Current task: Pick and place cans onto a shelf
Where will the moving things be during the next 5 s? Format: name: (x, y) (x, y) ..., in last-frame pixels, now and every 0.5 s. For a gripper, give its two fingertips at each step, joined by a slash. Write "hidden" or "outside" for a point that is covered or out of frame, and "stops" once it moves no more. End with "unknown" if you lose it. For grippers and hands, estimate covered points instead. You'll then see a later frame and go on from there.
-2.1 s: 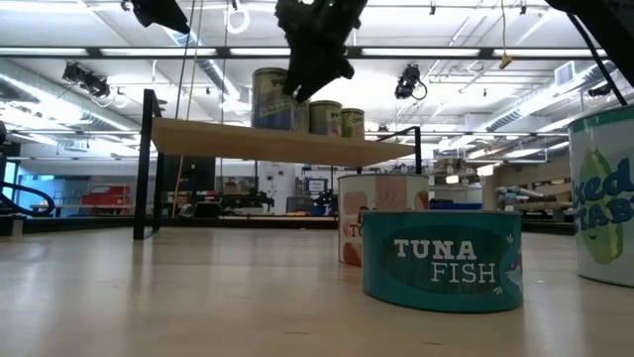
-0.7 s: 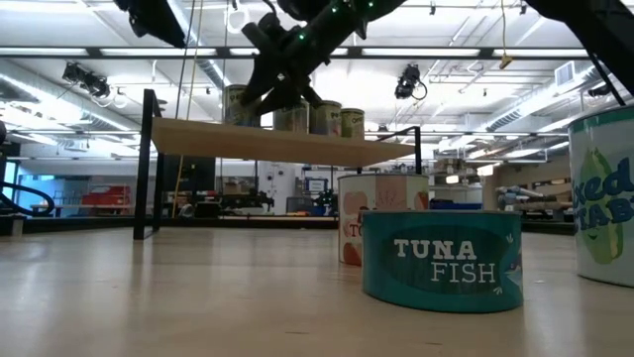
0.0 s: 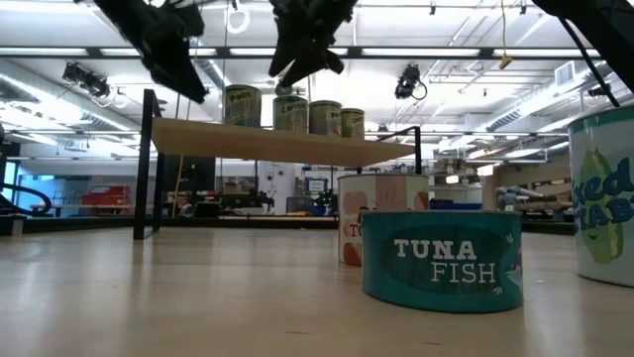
blue and olive peas can: (242, 107) (242, 107) (247, 109) (252, 110) stops
robot's left gripper: (203, 100)/(206, 94) (220, 133)/(226, 129) (232, 131)/(241, 126) (234, 127)/(245, 122) (232, 106)/(241, 100) (216, 53)/(220, 41) (213, 22)/(212, 6) outside outside outside outside
robot's right gripper: (271, 75)/(283, 85) (292, 65)/(302, 74) (295, 61)/(305, 69) (296, 62)/(305, 70) (299, 63)/(307, 71) (282, 40)/(290, 51) (255, 5)/(262, 24) outside/(296, 1) outside outside outside

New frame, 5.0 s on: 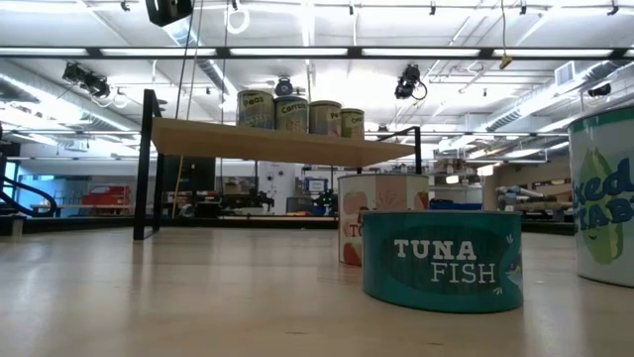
white mixed vegetables can: (622, 195) (622, 195) (622, 195) (622, 195) (610, 196) (551, 170) (468, 127) (385, 84) (386, 105) (386, 118) (384, 118)
robot's left gripper: outside outside outside outside outside outside outside (237, 8)/outside (243, 14)/outside stops
robot's right gripper: outside outside/(545, 33) outside/(566, 111) outside/(570, 159) outside/(567, 221) (574, 169)/(506, 180) (404, 86)/(388, 104) (377, 86)/(377, 98) (379, 110)/(376, 117) (380, 123)/(376, 130) (371, 110)/(370, 116)

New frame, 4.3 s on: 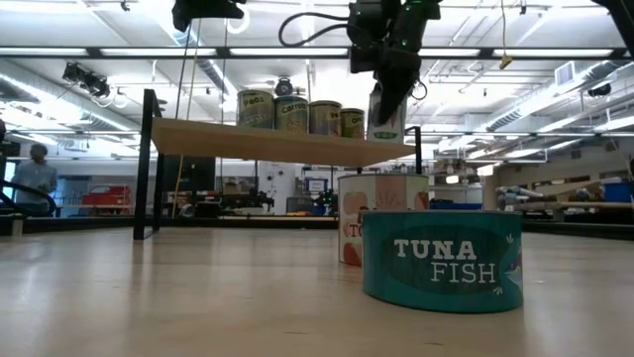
pink diced tomatoes can: (383, 220) (383, 220) (383, 220) (383, 220) (383, 220) (383, 220) (383, 220) (383, 220) (379, 220) (349, 189) (324, 141)
robot's left gripper: (243, 15)/(246, 1) (243, 15)/(246, 1) (244, 13)/outside (227, 22)/(225, 2) (231, 28)/(231, 12) (231, 28)/(230, 12) (230, 29)/(230, 13) (226, 35)/(225, 20) (222, 40)/(221, 26) stops
robot's right gripper: (380, 123)/(377, 129) (376, 121)/(373, 128) (361, 84)/(362, 93) (331, 31)/(333, 51) (325, 38)/(319, 67) (339, 82)/(321, 108) (386, 123)/(333, 144) (407, 167)/(337, 174) (411, 196)/(347, 194) (370, 186)/(335, 188) (327, 111)/(316, 121)

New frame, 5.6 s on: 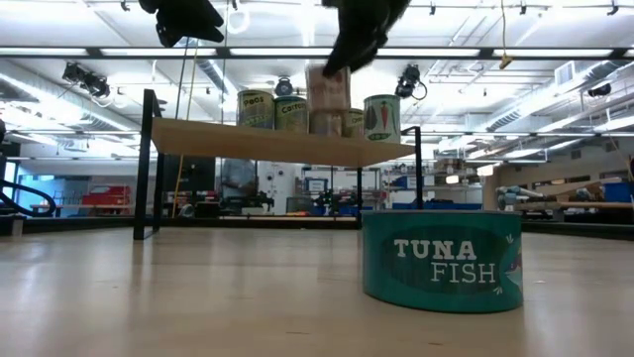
pink diced tomatoes can: (328, 88) (334, 102) (340, 116) (343, 121) stops
robot's left gripper: (223, 39)/(222, 25) (223, 39)/(222, 25) (224, 38)/(223, 23) (223, 37)/(223, 22) (198, 2)/outside outside outside outside outside outside outside
robot's right gripper: (324, 77)/(328, 85) (334, 108)/(338, 113) (334, 109)/(340, 113) (337, 90)/(343, 92) (339, 57)/(345, 66) (377, 27)/(377, 49) outside/(413, 12) outside/(422, 2) stops

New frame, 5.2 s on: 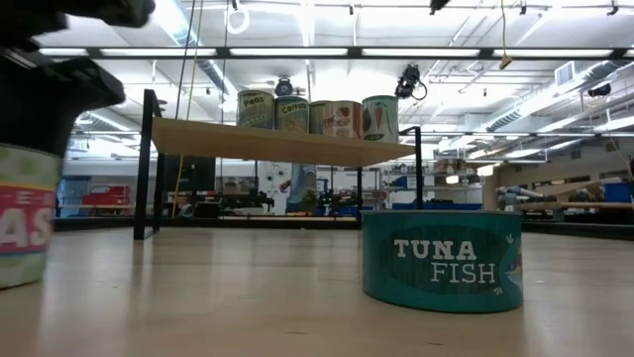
green peas can with pink label: (6, 215) (159, 112) (277, 82) (303, 99) (310, 106) (311, 111) (307, 115) (306, 117) (307, 117) (309, 117) (313, 117)
robot's left gripper: (28, 210)/outside (177, 116)/(144, 68) (299, 79)/(307, 59) (303, 107)/(316, 94) (312, 108)/(326, 99) (308, 109)/(321, 103) (307, 110)/(322, 103) (306, 110)/(322, 102) (284, 88)/(289, 78) (278, 118)/(280, 114) (292, 115)/(298, 113)
robot's right gripper: outside/(434, 9) outside/(470, 5) outside/(484, 33) outside/(465, 31) outside/(461, 29) outside/(458, 26) outside/(454, 22) outside/(454, 21) stops

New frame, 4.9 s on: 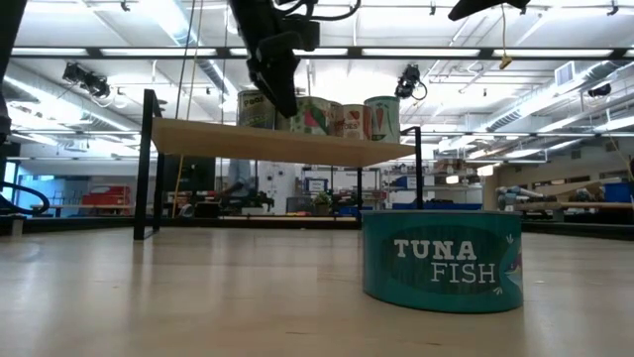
robot's left gripper: (288, 116)/(293, 115) (295, 113)/(301, 111) (283, 102)/(287, 94) (331, 91)/(337, 86) (328, 116)/(336, 115) (332, 117)/(340, 114) (356, 109)/(367, 109) (353, 113)/(366, 115) (393, 38)/(400, 16) outside outside
robot's right gripper: outside/(451, 19) outside/(447, 14) outside/(447, 17) outside/(434, 19) outside/(432, 17) outside/(432, 17) outside/(426, 11) outside/(424, 8) outside outside outside

